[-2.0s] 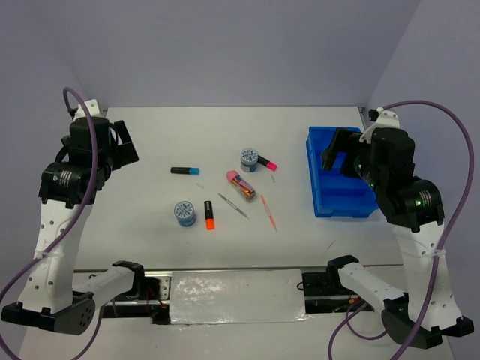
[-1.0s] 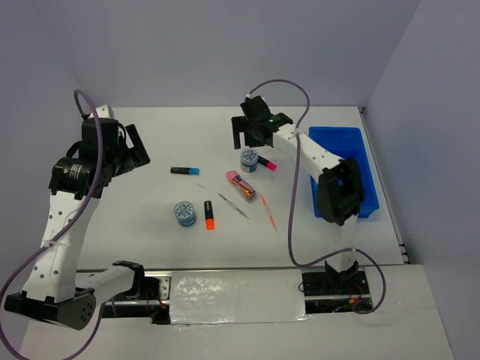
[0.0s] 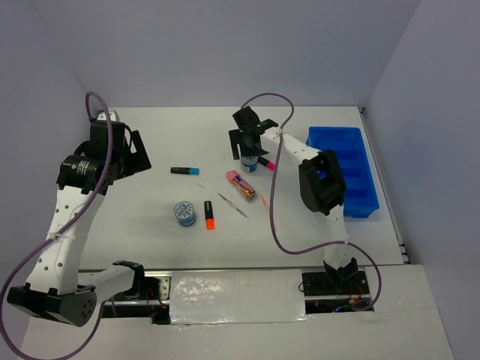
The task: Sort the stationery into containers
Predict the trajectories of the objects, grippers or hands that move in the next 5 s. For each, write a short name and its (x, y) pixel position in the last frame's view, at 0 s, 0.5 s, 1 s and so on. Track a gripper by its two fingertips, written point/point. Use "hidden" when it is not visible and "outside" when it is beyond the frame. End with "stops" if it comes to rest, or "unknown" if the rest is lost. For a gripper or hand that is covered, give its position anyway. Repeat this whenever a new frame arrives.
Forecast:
blue jar with patterned lid: (249, 160) (237, 141) (335, 112) (331, 138) (324, 138) stops
blue jar with patterned lid: (185, 214) (185, 214) (185, 214) (185, 214) (185, 214) (185, 214) (185, 214) (185, 214) (185, 213) (187, 200) hidden
robot's left gripper: (115, 170)/(144, 161) (113, 170)/(142, 161) (118, 170)/(147, 162) (123, 169)/(151, 162) (125, 169)/(153, 162) (127, 163)/(155, 156) (99, 165)/(126, 150) (85, 180)/(112, 163) (93, 183)/(119, 167) (96, 182)/(122, 167) (104, 178)/(131, 164)
robot's right gripper: (238, 159)/(257, 155) (230, 144)/(247, 142) (331, 104)/(349, 112) (326, 132)/(342, 139) (320, 131)/(336, 137) (316, 129)/(338, 137) (190, 160)/(211, 148) (167, 206)/(186, 189) (182, 225)/(195, 212) (181, 208)/(195, 196) (339, 114)/(356, 122)

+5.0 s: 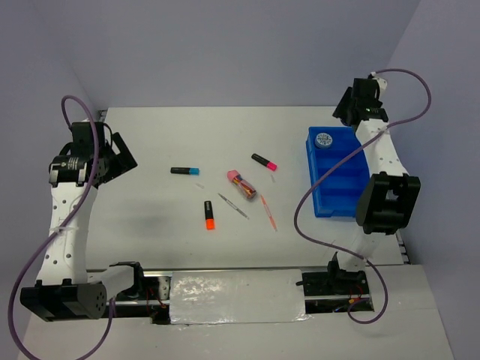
blue jar with patterned lid: hidden (343, 130) (346, 137) (344, 140) hidden (344, 140) (344, 140) hidden (344, 140) (344, 140) hidden
clear tube with pink cap: (241, 184) (241, 184) (241, 184) (241, 184) (241, 184) (241, 184) (241, 184) (241, 184) (241, 184) (242, 179) (249, 165)
robot's left gripper: (104, 178)/(131, 164) (114, 176)/(141, 165) (115, 175)/(142, 164) (116, 174)/(143, 163) (144, 174)/(169, 166) (154, 177)/(178, 167) (155, 180)/(179, 170) (207, 185)/(229, 174) (233, 193)/(251, 184) (241, 191)/(253, 186) (247, 169)/(259, 174)
robot's right gripper: (339, 114)/(356, 122) (334, 130)/(351, 137) (339, 136)/(355, 143) (336, 128)/(357, 138) (262, 134)/(287, 133) (239, 192)/(259, 183) (237, 186)/(256, 176) (281, 147)/(307, 151) (285, 173)/(311, 177) (281, 178)/(306, 179) (277, 141)/(296, 147)

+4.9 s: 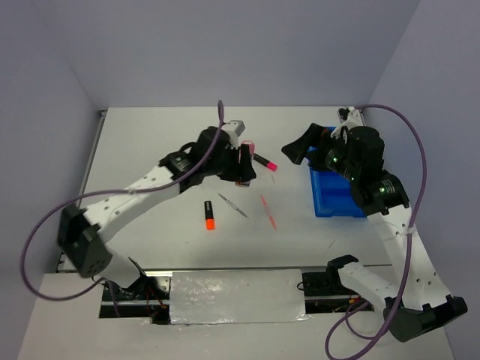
clear tube with pink cap: (245, 164) (261, 171) (257, 157) (271, 138) (338, 146) (343, 156) (337, 161) hidden (337, 164) stops
robot's left gripper: (242, 172)/(256, 175) (259, 178)/(267, 186) (256, 169)/(263, 176) (244, 157)/(259, 168) (181, 152)/(206, 152) (171, 163)/(197, 164) (174, 167)/(200, 168) (170, 171)/(197, 165) (160, 174)/(185, 163) (162, 180)/(187, 170) (162, 184)/(186, 174)
robot's right gripper: (283, 148)/(304, 153) (249, 145)/(264, 150) (248, 158)/(257, 162) (249, 142)/(257, 146) (342, 140)/(346, 151) (347, 152)/(349, 163) (339, 140)/(343, 162) (311, 108)/(329, 124) (263, 202)/(276, 197) (264, 215)/(274, 211) (263, 214)/(267, 212)

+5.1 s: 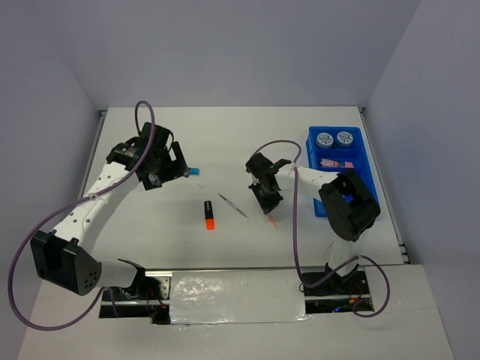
thin orange pen: (268, 213) (261, 197) (268, 197) (268, 202) (261, 197) (243, 195) (238, 184) (237, 179) stops
small clear pen cap: (199, 185) (199, 185) (199, 185) (199, 185) (203, 179) (217, 153) (226, 140) stops
robot's left gripper: (161, 184)/(186, 175) (171, 192)/(192, 178) (190, 187)/(204, 175) (196, 187)/(204, 181) (199, 184)/(199, 183) (217, 143)/(217, 142) (229, 125)/(229, 125) (228, 133)/(228, 133) stops
robot's right gripper: (266, 212)/(266, 212) (261, 196)/(261, 196) (267, 198)/(267, 198) (267, 202)/(267, 202) (264, 198)/(264, 198) (241, 193)/(241, 193) (232, 180)/(232, 180) stops

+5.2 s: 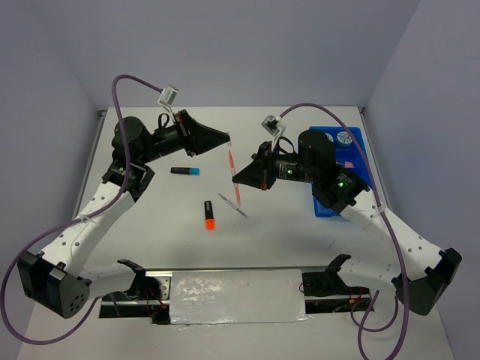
thin orange pen: (234, 177) (233, 175) (233, 172) (231, 165) (229, 156) stops
small clear pen cap: (229, 139) (228, 142) (228, 143) (227, 139) (225, 131) (225, 130) (224, 130) (224, 129) (224, 128) (223, 126) hidden
robot's left gripper: (229, 136)/(229, 136) (228, 138)/(229, 139) (228, 140)/(228, 140) (228, 138)/(228, 139) (227, 139)/(232, 147) (228, 136)/(232, 144) (231, 138)/(234, 144) (233, 144)/(233, 145) (233, 143)/(233, 144) (232, 136)/(234, 146) (225, 115)/(231, 122)
robot's right gripper: (233, 177)/(233, 177) (233, 176)/(233, 176) (231, 171)/(231, 171) (229, 164)/(229, 164) (229, 156)/(229, 156) (228, 156)/(228, 156) (228, 158)/(228, 158) (226, 157)/(226, 157) (219, 159)/(222, 154) (220, 157)/(220, 156) (220, 163)/(221, 162)

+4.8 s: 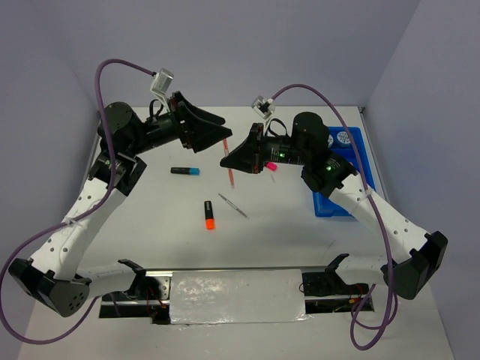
thin orange pen: (228, 158) (228, 160) (228, 157) (221, 141) (224, 143) (229, 148) (239, 150) (300, 147) (351, 164) (347, 173) (341, 179)
robot's left gripper: (225, 120)/(232, 130) (229, 123)/(233, 126) (232, 127)/(232, 127) (220, 108)/(220, 108) (225, 112)/(225, 112) (241, 121)/(241, 121) (236, 118)/(240, 120) (184, 82)/(204, 74) (194, 158)/(214, 150) (195, 158)/(215, 152) (199, 160)/(218, 154)
robot's right gripper: (220, 162)/(221, 161) (221, 165)/(222, 164) (223, 163)/(223, 162) (213, 141)/(213, 140) (216, 147)/(217, 146) (225, 151)/(226, 150) (227, 150)/(229, 149) (296, 144)/(297, 145) (353, 162)/(354, 164) (349, 172)/(350, 175) (341, 160)/(348, 181)

